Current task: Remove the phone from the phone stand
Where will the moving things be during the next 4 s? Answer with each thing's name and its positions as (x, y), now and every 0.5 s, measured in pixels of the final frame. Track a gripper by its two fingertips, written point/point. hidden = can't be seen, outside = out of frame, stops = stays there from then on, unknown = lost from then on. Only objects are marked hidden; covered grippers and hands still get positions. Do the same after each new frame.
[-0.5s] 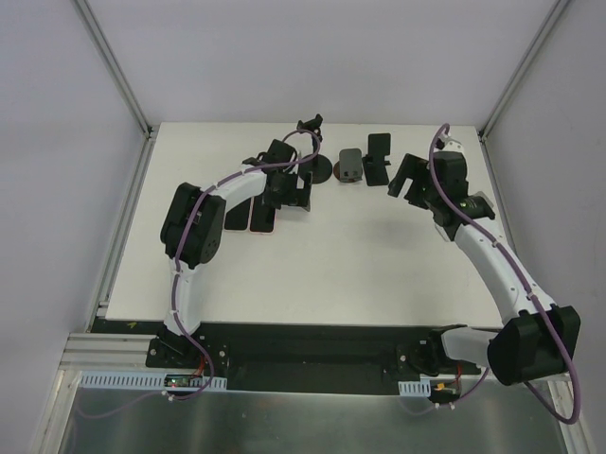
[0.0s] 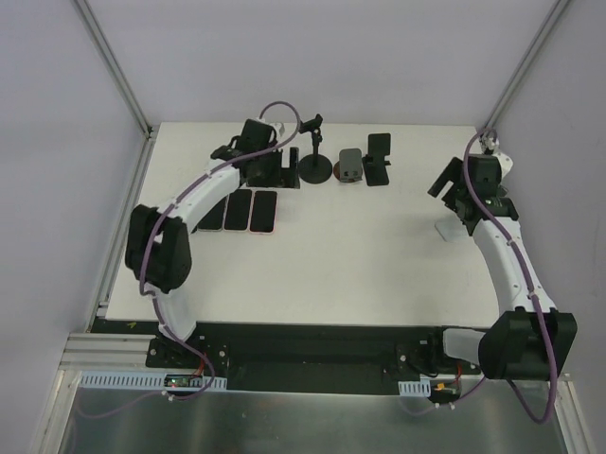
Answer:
silver phone stand: (460, 219) (460, 219) (460, 219) (454, 209) (422, 171) (404, 161) stops
robot's left gripper: (271, 185)/(300, 186) (222, 214)/(256, 216) (197, 230)/(233, 230) (197, 229)/(233, 230) (191, 225)/(228, 225) (182, 231)/(219, 230) (168, 223)/(207, 219) (97, 204)/(144, 188) (59, 188)/(114, 171)
robot's right gripper: (439, 190)/(468, 208) (469, 184)/(495, 206) (468, 195)/(492, 216) (466, 196)/(484, 209) (421, 149)/(441, 153) (397, 147)/(416, 145) (399, 149)/(427, 145) (467, 136)/(510, 141) (501, 170)/(546, 187)

